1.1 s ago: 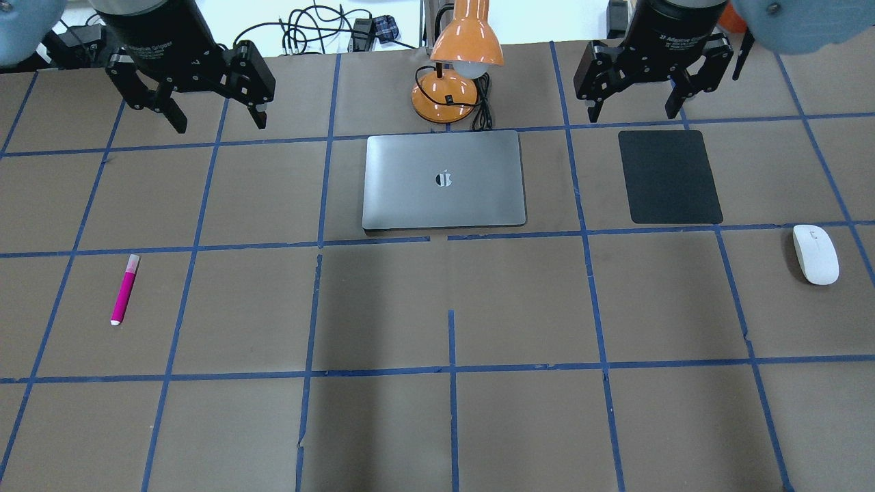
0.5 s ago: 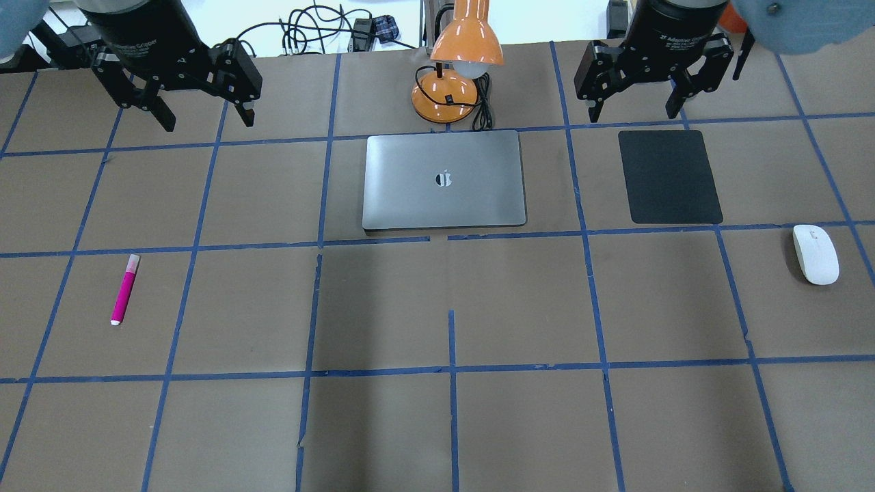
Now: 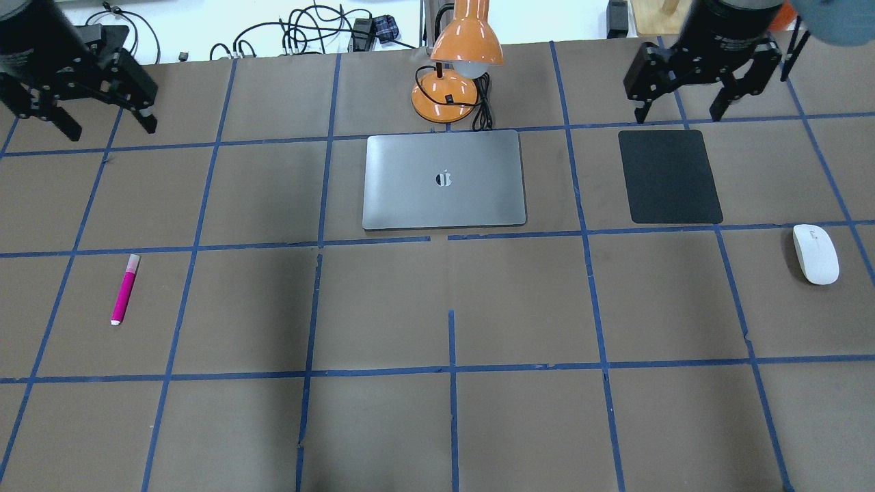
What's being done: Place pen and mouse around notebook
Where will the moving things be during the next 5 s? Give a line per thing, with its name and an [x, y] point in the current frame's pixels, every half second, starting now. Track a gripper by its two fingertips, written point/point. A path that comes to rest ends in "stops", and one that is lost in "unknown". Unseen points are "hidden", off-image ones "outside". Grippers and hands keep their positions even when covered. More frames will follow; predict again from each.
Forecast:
pink pen: [124, 290] [124, 290] [124, 290] [125, 290] [128, 290] [129, 281] [183, 250] [309, 238] [402, 254] [439, 285] [452, 305]
white computer mouse: [815, 254] [815, 254] [815, 254] [815, 254] [815, 254] [821, 250] [816, 213] [754, 171] [692, 160] [676, 167] [670, 169]
robot's left gripper: [81, 139]/[150, 132] [37, 206]/[94, 200] [93, 260]/[139, 264] [108, 286]/[148, 290] [128, 290]/[135, 291] [125, 284]/[132, 285] [174, 251]/[182, 248] [309, 232]/[315, 226] [418, 261]/[421, 254] [450, 296]/[451, 288] [446, 313]/[451, 289]
robot's right gripper: [645, 122]/[714, 120] [743, 172]/[799, 167] [790, 230]/[841, 227] [792, 252]/[840, 248] [797, 260]/[846, 254] [801, 258]/[838, 254] [804, 221]/[838, 218] [728, 167]/[762, 165] [662, 164]/[693, 165] [654, 172]/[685, 174] [650, 150]/[697, 152]

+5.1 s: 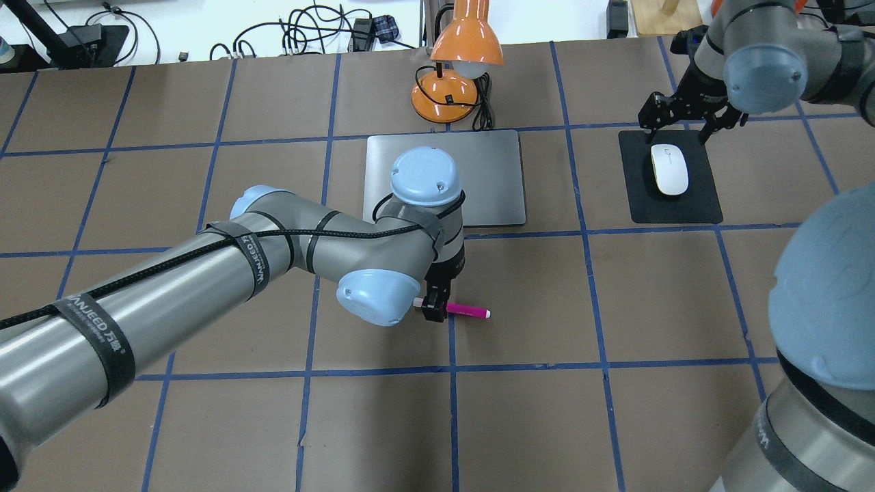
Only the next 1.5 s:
robot's left gripper: [442, 315]/[450, 281] [388, 282]/[421, 239] [244, 220]/[315, 197] [191, 167]/[264, 164]
robot's right gripper: [649, 142]/[698, 143] [625, 124]/[686, 121] [611, 120]/[687, 115] [605, 132]/[679, 129]

